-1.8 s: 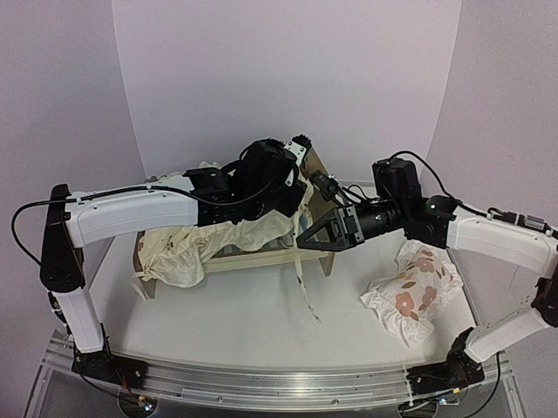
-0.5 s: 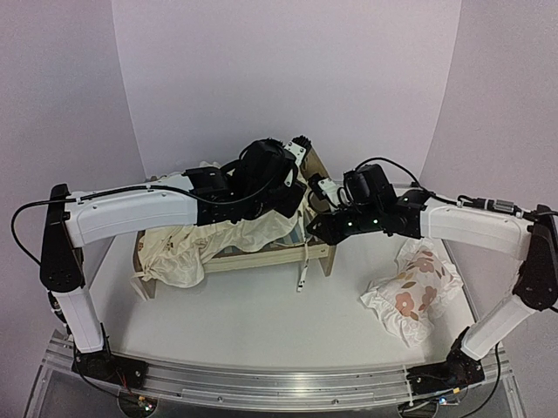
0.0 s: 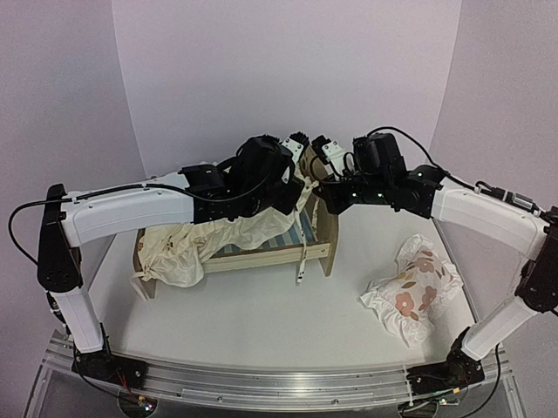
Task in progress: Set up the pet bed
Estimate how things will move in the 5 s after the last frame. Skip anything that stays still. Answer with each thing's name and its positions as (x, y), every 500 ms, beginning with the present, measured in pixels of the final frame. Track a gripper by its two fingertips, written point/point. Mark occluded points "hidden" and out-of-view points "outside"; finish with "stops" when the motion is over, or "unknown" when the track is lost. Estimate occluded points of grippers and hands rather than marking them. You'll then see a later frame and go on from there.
cream bear-print cushion with ties: (221, 213) (221, 214) (226, 216) (231, 218) stops
robot's left gripper: (290, 182)/(291, 182) (291, 185)/(292, 185) (299, 196)/(300, 196) (306, 214)/(307, 215) (301, 201)/(301, 201) (296, 216)/(310, 224) (281, 221)/(314, 240) (263, 242)/(296, 258) (257, 281)/(286, 295) (265, 289)/(292, 303) (274, 291)/(299, 303)
robot's right gripper: (315, 191)/(315, 191) (320, 196)/(321, 196) (315, 209)/(333, 199) (343, 217)/(363, 209) (344, 235)/(363, 229) (348, 261)/(363, 256) (347, 272)/(362, 267) (346, 267)/(360, 263) (328, 227)/(345, 224) (327, 221)/(334, 219) (328, 214)/(332, 214)

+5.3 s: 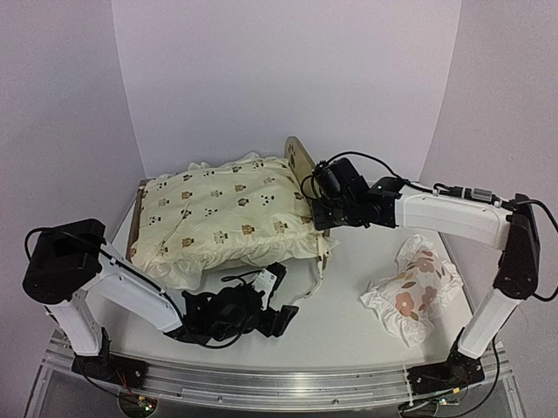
cream bear-print cushion with ties: (226, 219) (223, 217) (222, 215) (222, 215) (221, 215) (219, 213) (219, 212) (222, 210) (224, 208) (224, 208) (219, 210)
robot's left gripper: (273, 294)/(297, 309) (270, 300)/(291, 323) (273, 290)/(293, 310) (276, 279)/(295, 297) (291, 260)/(309, 274) (293, 257)/(310, 268) (298, 250)/(313, 259) (304, 239)/(319, 248) (308, 230)/(321, 238) (317, 236)/(318, 237) (301, 248)/(301, 248)
robot's right gripper: (320, 211)/(324, 211) (318, 207)/(321, 206) (317, 204)/(321, 203) (317, 203)/(321, 202) (316, 202)/(320, 202) (314, 199)/(318, 198) (314, 197)/(318, 197) (318, 192)/(322, 191) (319, 187)/(323, 185) (318, 187)/(322, 186) (312, 192)/(316, 191)

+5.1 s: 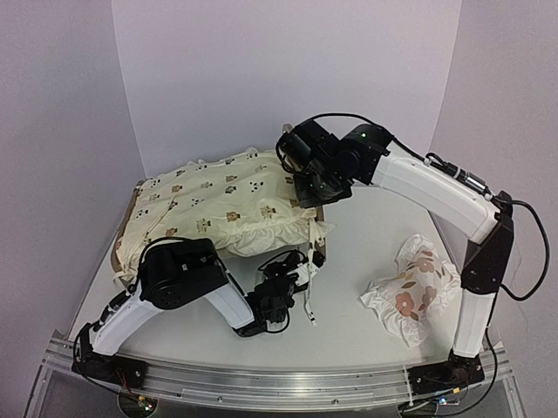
robot's left gripper: (294, 252)/(294, 252) (286, 271)/(286, 272) (293, 286)/(294, 286) (309, 314)/(309, 315) (321, 345)/(322, 345) (285, 303)/(310, 330) (259, 263)/(291, 270) (262, 271)/(290, 276) (254, 274)/(282, 278) (245, 279)/(271, 283) (256, 277)/(283, 282)
robot's right gripper: (312, 194)/(316, 193) (310, 196)/(314, 195) (312, 197)/(316, 197) (315, 201)/(318, 200) (317, 210)/(321, 209) (317, 211)/(320, 210) (315, 215)/(331, 213) (332, 243)/(360, 239) (312, 309)/(334, 301) (314, 320)/(321, 316) (323, 297)/(323, 297)

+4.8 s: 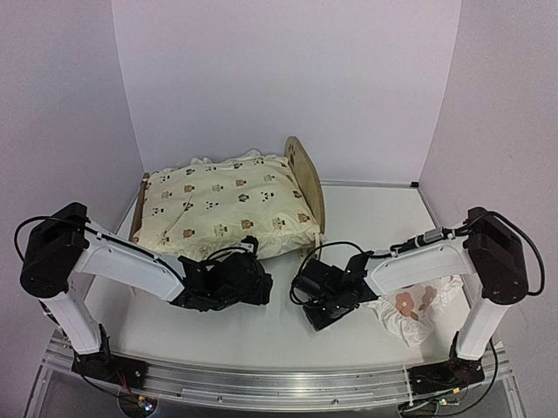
robot's left gripper: (245, 279)/(271, 283) (280, 277)/(306, 282) (294, 275)/(317, 280) (297, 270)/(316, 275) (306, 269)/(307, 269) (311, 273)/(312, 273) (315, 295)/(316, 295) (311, 303)/(312, 303) (313, 311)/(313, 311) (308, 313)/(309, 313) (303, 315)/(304, 315)
robot's right gripper: (318, 316)/(318, 316) (332, 246)/(332, 246) (344, 261)/(344, 261) (348, 266)/(348, 266) (352, 266)/(352, 266) (351, 265)/(351, 265) (349, 266)/(349, 266) (346, 270)/(346, 270) (343, 271)/(343, 271) (334, 278)/(334, 278) (329, 317)/(340, 310)

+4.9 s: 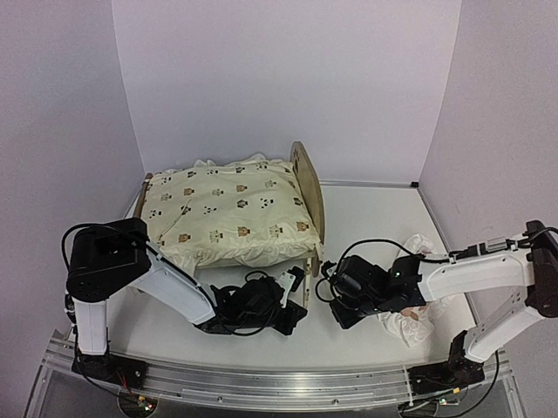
robot's left gripper: (305, 314)/(305, 314) (299, 314)/(299, 314) (287, 307)/(288, 308) (278, 305)/(279, 305) (276, 304)/(277, 304) (301, 303)/(301, 303) (310, 308)/(323, 313) (295, 312)/(315, 321) (281, 317)/(295, 323) (288, 321)/(291, 322) (290, 319)/(290, 319)
robot's right gripper: (334, 312)/(340, 308) (335, 305)/(346, 301) (329, 320)/(339, 317) (305, 314)/(308, 313) (291, 305)/(293, 304) (323, 294)/(338, 289) (332, 300)/(347, 294) (332, 295)/(347, 289) (325, 288)/(341, 282) (321, 283)/(336, 277) (309, 266)/(320, 262)

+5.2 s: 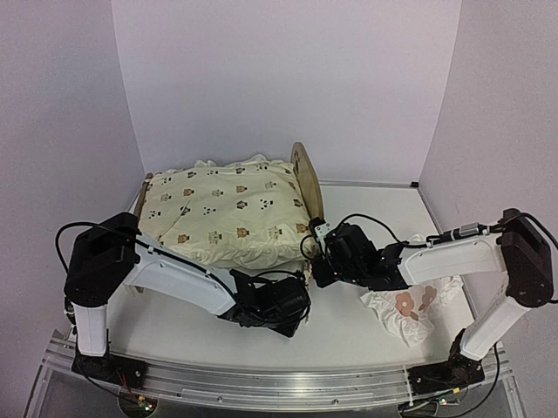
robot's left gripper: (289, 318)/(289, 319) (289, 305)/(289, 305) (300, 287)/(300, 287) (307, 259)/(308, 259) (312, 255)/(313, 255) (320, 260)/(320, 260) (324, 261)/(324, 261) stops
robot's right gripper: (313, 262)/(315, 261) (315, 263)/(315, 263) (316, 269)/(317, 268) (313, 268)/(314, 267) (313, 266)/(315, 265) (311, 262)/(324, 258) (343, 252)/(351, 252) (331, 260)/(339, 263) (329, 258)/(336, 261) stops

